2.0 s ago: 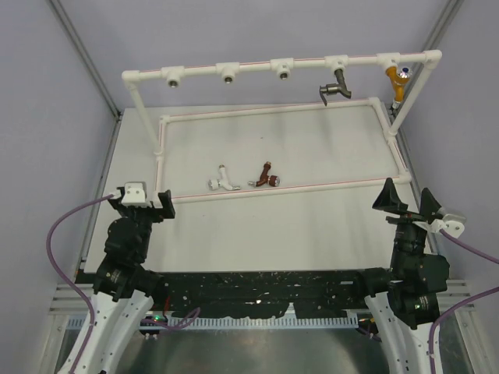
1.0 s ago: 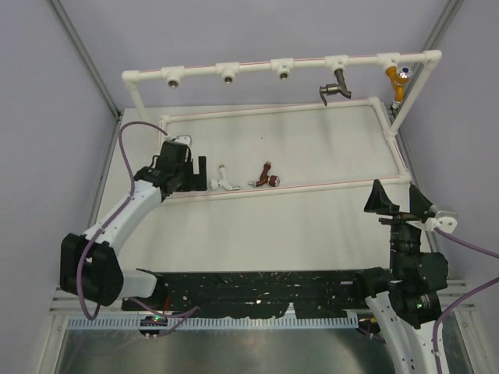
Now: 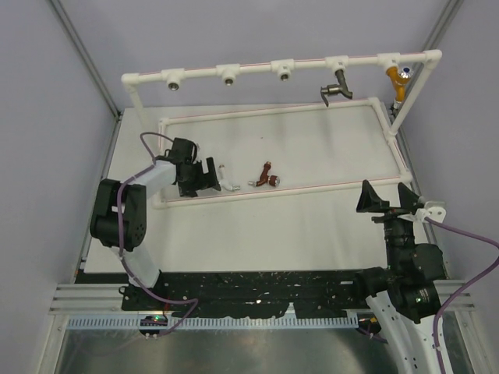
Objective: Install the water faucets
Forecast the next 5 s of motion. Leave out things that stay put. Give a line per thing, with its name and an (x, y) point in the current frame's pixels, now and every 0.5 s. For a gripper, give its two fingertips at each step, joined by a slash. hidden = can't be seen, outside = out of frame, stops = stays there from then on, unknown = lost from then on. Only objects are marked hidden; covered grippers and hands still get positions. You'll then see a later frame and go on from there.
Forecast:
white pipe frame with sockets: (285, 122) (285, 138) (287, 147) (285, 141) stops
robot's left gripper: (199, 196)/(220, 189) (213, 228)/(233, 222) (210, 223)/(233, 220) (202, 184)/(222, 176) (212, 186)/(224, 180) (223, 213)/(232, 210) (234, 217)/(245, 216) (208, 174)/(225, 168) (215, 185)/(231, 180) (214, 194)/(231, 191) (214, 180)/(233, 182)
robot's right gripper: (365, 179)/(397, 181) (355, 180)/(385, 179) (341, 186)/(368, 184) (335, 189)/(361, 184) (333, 190)/(359, 185) (331, 190)/(357, 185) (328, 191)/(354, 186) (326, 192)/(352, 187) (325, 193)/(350, 187) stops

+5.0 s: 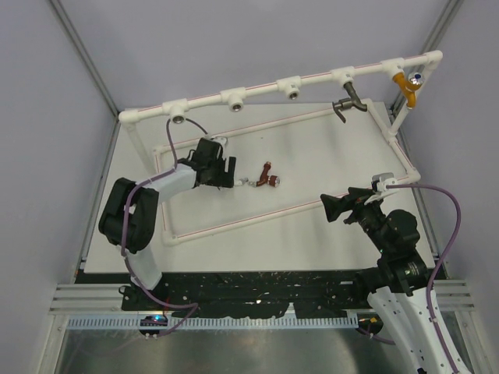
white faucet with chrome knob: (228, 180) (232, 178) (232, 178) (230, 180) (235, 190) (230, 201) (227, 205) (226, 206) (225, 207) (238, 209) (249, 212)
robot's left gripper: (214, 181)/(233, 183) (222, 188)/(238, 193) (224, 186)/(240, 191) (227, 190)/(236, 192) (229, 198)/(237, 201) (221, 209)/(229, 214) (215, 210)/(222, 217) (219, 217)/(225, 225) (217, 211)/(224, 221) (205, 191)/(221, 221) (234, 196)/(237, 226)
robot's right gripper: (322, 194)/(347, 188) (322, 194)/(346, 188) (321, 195)/(345, 188) (317, 197)/(340, 188) (306, 204)/(326, 189) (277, 207)/(291, 181) (250, 217)/(256, 185) (239, 219)/(239, 194) (237, 210)/(238, 202) (258, 203)/(260, 194) (251, 219)/(251, 210)

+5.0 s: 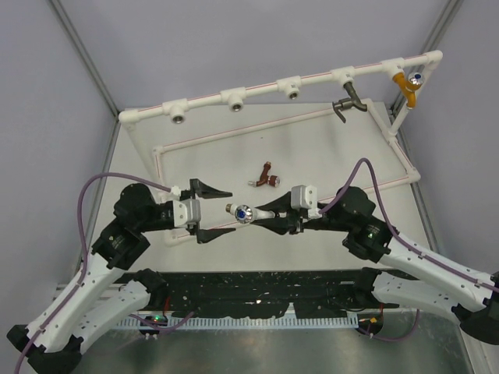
white faucet with chrome knob: (249, 212) (244, 212) (242, 209) (240, 206) (238, 203) (249, 194) (264, 182) (282, 180) (293, 185) (290, 179) (294, 161)
white pipe frame with sockets: (285, 139) (285, 139) (285, 139) (285, 139) (285, 139) (285, 139) (285, 139) (285, 139) (284, 143) (284, 151) (285, 155)
robot's left gripper: (234, 196)/(237, 226) (239, 208)/(240, 213) (230, 198)/(233, 206) (230, 197)/(232, 205) (230, 197)/(232, 205) (227, 195)/(231, 206) (149, 155)/(181, 164) (123, 151)/(154, 146) (132, 138)/(138, 136) (132, 158)/(140, 157) (137, 168)/(144, 167)
robot's right gripper: (251, 219)/(251, 210) (246, 219)/(246, 209) (243, 225)/(247, 194) (237, 222)/(241, 191) (233, 217)/(236, 192) (232, 206)/(233, 197) (255, 179)/(260, 171) (279, 186)/(284, 178) (286, 191)/(291, 183) (287, 184)/(293, 178) (291, 160)/(297, 154)

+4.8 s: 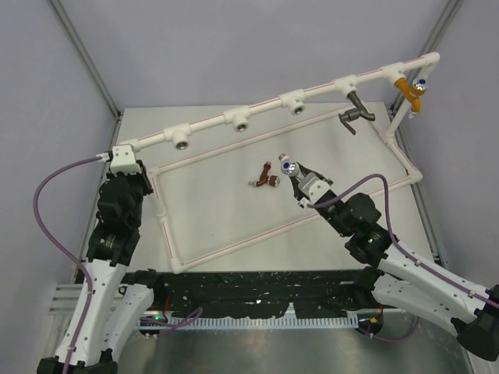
white faucet with chrome knob: (290, 168) (301, 149) (300, 140) (298, 135) (297, 133) (297, 130) (296, 128) (297, 123) (303, 117) (312, 116) (318, 115)
robot's right gripper: (289, 169)/(295, 163) (304, 146)/(310, 141) (307, 136)/(311, 131) (305, 131)/(308, 126) (303, 129)/(306, 124) (303, 126)/(306, 121) (302, 123)/(304, 118) (303, 121)/(307, 115) (300, 117)/(308, 112) (304, 118)/(311, 116) (305, 115)/(310, 116)

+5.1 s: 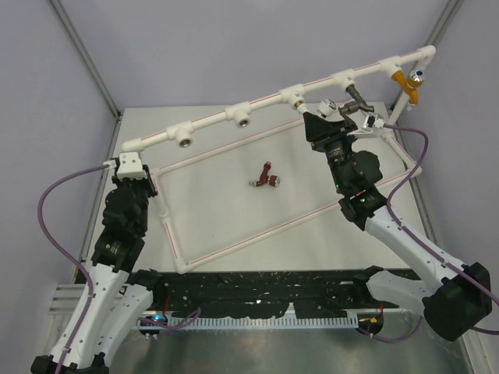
white faucet with chrome knob: (319, 114) (318, 116) (315, 118) (309, 126) (303, 136) (301, 137) (302, 133) (304, 132) (303, 130) (300, 127) (301, 123)
robot's left gripper: (140, 167)/(147, 166) (139, 168)/(149, 167) (134, 176)/(161, 173) (138, 163)/(145, 161) (139, 170)/(147, 168) (141, 174)/(149, 172) stops
robot's right gripper: (306, 114)/(310, 116) (305, 115)/(309, 117) (301, 119)/(306, 119) (300, 130)/(308, 126) (305, 134)/(310, 128) (307, 128)/(309, 123) (307, 124)/(309, 119) (312, 125)/(314, 120) (310, 123)/(311, 118) (309, 121)/(311, 115) (307, 120)/(311, 114)

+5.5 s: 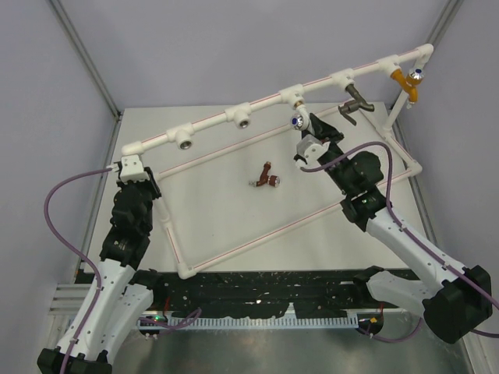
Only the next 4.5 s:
white faucet with chrome knob: (301, 120) (311, 115) (317, 118) (318, 122) (318, 124) (318, 126) (318, 126) (318, 126) (316, 125) (308, 126)
robot's right gripper: (304, 120)/(310, 114) (304, 118)/(312, 115) (306, 117)/(311, 119) (306, 116)/(306, 121) (309, 118)/(311, 131) (320, 145)/(346, 142) (319, 154)/(336, 133) (315, 134)/(319, 117) (307, 124)/(312, 117) (308, 117)/(311, 119)

